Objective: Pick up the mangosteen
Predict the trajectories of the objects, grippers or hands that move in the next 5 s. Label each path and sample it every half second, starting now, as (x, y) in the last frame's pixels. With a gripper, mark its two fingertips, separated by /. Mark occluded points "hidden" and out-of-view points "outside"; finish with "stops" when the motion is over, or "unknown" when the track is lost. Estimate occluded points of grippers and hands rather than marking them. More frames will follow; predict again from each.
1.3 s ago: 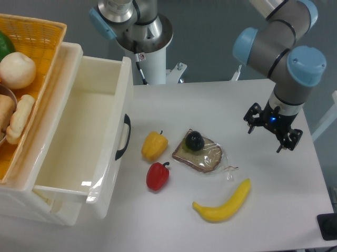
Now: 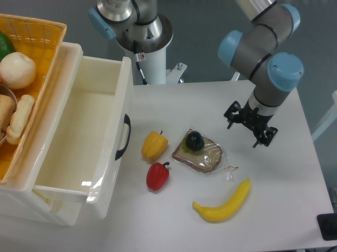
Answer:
dark mangosteen: (194, 141) (194, 141) (194, 141) (194, 141) (194, 141) (194, 141) (195, 143) (204, 144) (215, 148) (230, 153) (244, 159)
gripper: (253, 146)/(229, 129) (232, 148)/(210, 130) (219, 149)/(198, 131) (213, 149)/(194, 130) (206, 150)/(188, 130) (203, 149)/(190, 134) (202, 149)/(191, 137) (210, 150)/(198, 138) (225, 154)/(212, 142) (238, 160)/(222, 148) (256, 165)/(238, 153)

